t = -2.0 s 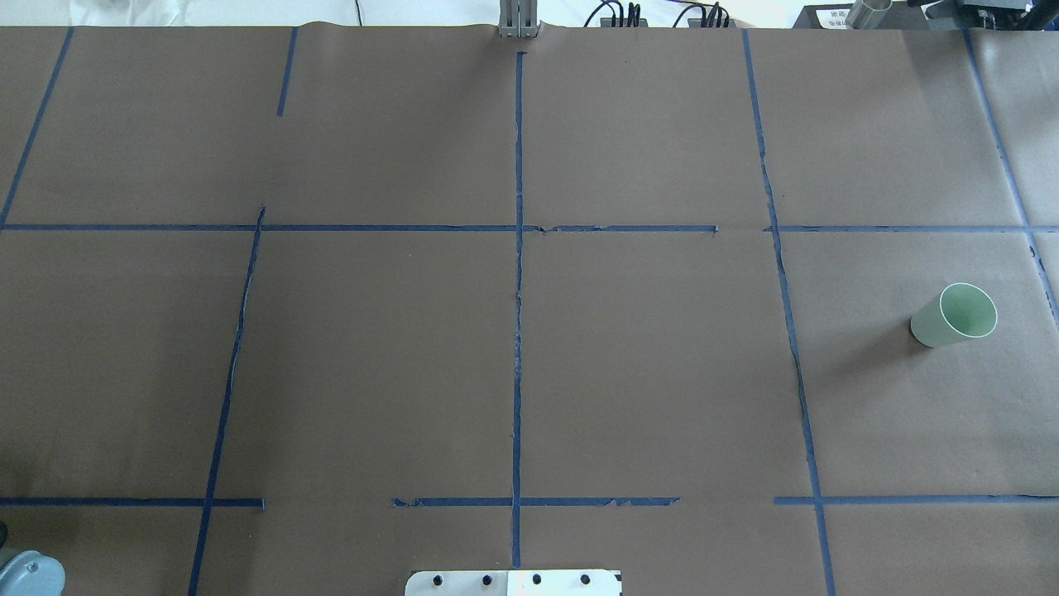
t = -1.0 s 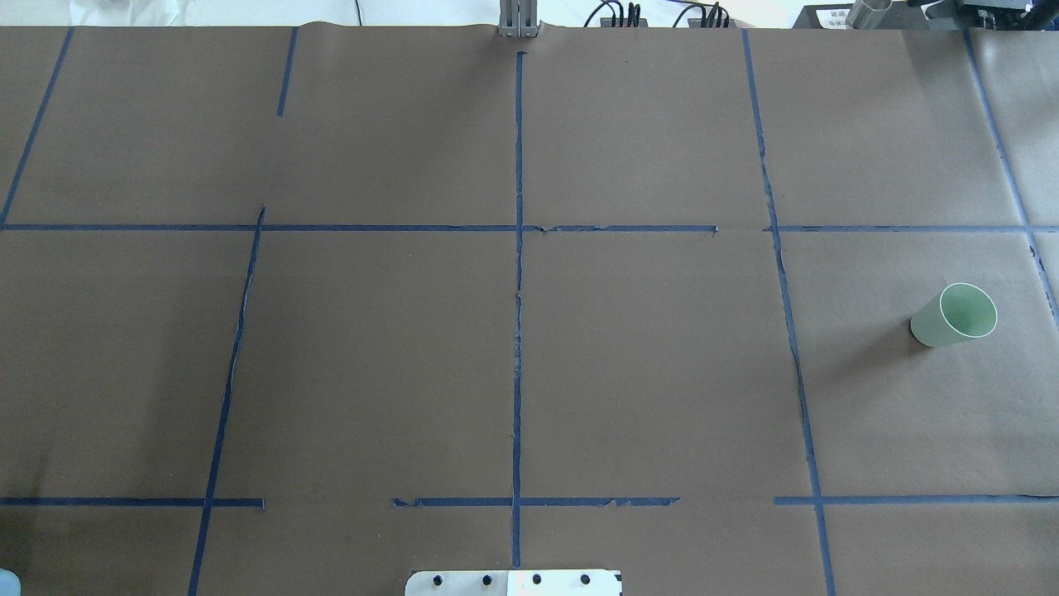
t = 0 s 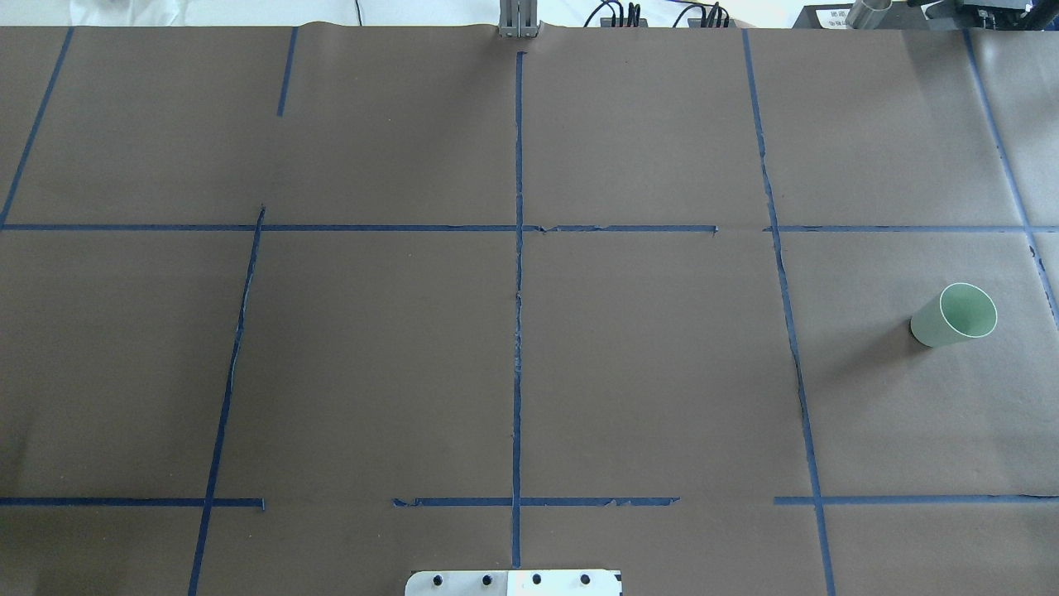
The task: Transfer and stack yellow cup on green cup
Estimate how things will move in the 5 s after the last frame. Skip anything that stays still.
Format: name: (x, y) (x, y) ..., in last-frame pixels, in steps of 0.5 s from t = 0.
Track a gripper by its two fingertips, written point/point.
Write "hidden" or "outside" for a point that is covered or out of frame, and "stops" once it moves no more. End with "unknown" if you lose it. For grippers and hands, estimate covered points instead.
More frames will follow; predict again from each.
yellow cup: hidden hidden hidden hidden hidden (184, 20) (303, 43) (424, 74) (490, 98) (500, 116) (511, 133)
robot's left gripper: outside outside outside outside outside (93, 9)/(147, 6) (296, 45)/(347, 48) (405, 73)/(455, 73) (478, 100)/(528, 98) (490, 123)/(539, 122) (492, 131)/(541, 130)
robot's right gripper: outside outside outside outside outside outside outside outside (957, 180)/(1021, 180) (770, 148)/(840, 157) (624, 113)/(703, 123)

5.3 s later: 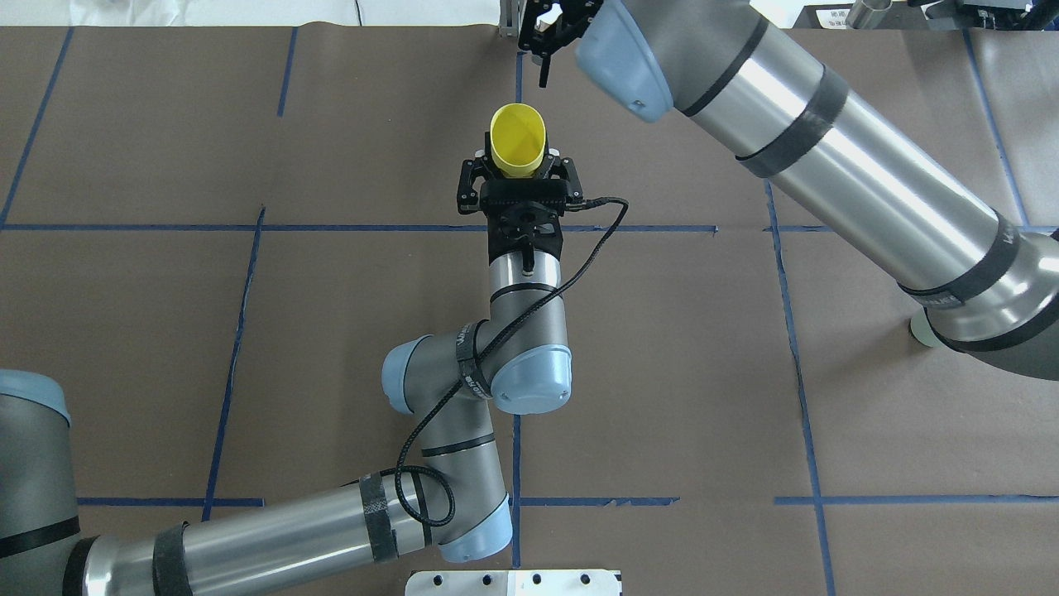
yellow cup: (518, 144) (518, 146) (515, 149) (512, 151) (510, 152) (510, 152) (510, 151) (507, 147) (503, 96) (498, 22) (551, 7)
robot's left gripper: (493, 136)/(542, 136) (493, 138)/(541, 138) (491, 140)/(539, 139) (488, 142)/(536, 142) (487, 141)/(536, 141) (488, 142)/(536, 141) (487, 142)/(535, 141) (485, 143)/(534, 142) (471, 150)/(540, 150) (464, 157)/(532, 158) (444, 128)/(513, 134)
robot's right gripper: (547, 86)/(624, 96) (516, 117)/(585, 120) (517, 146)/(576, 146) (516, 142)/(567, 141) (513, 143)/(556, 141) (517, 153)/(552, 151) (520, 153)/(550, 152) (533, 149)/(541, 148) (538, 120)/(540, 120) outside outside

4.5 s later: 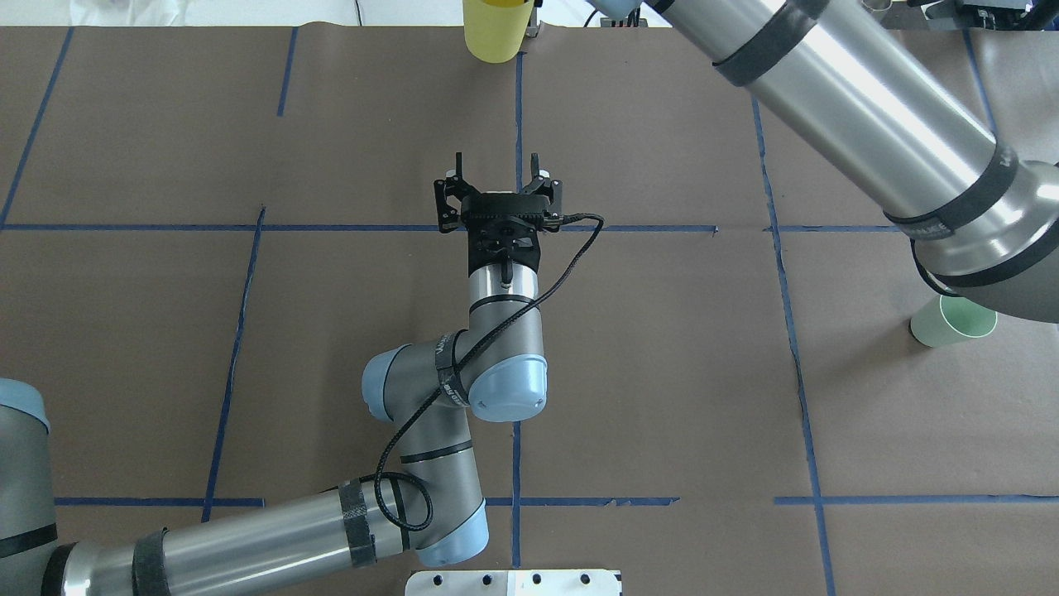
yellow cup: (498, 22) (551, 7) (649, 43) (768, 101) (884, 189) (1014, 281) (1023, 298) (1004, 296) (995, 298) (991, 291) (980, 300)
robot's left gripper: (464, 157)/(532, 158) (444, 128)/(513, 134) (380, 44)/(452, 63) (317, 14)/(386, 37) (251, 44)/(322, 65) (212, 116)/(282, 132) (207, 136)/(277, 151) stops
robot's right gripper: outside outside (683, 39)/(685, 39) (800, 102)/(802, 102) (917, 183)/(919, 183) (1048, 266)/(1049, 266) (1057, 288)/(1057, 288) (1032, 286)/(1033, 285) (1022, 286)/(1023, 286) stops

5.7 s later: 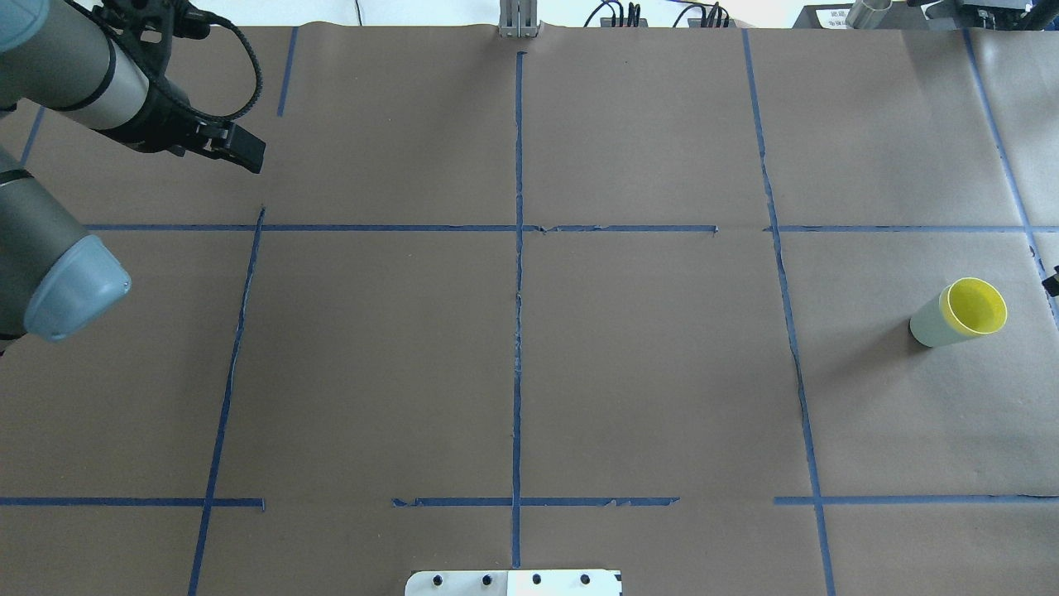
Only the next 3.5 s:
robot's left gripper: (188, 149)/(257, 165) (57, 119)/(124, 151) outside outside outside outside stops
robot's right gripper: (1050, 289)/outside outside outside outside outside outside stops

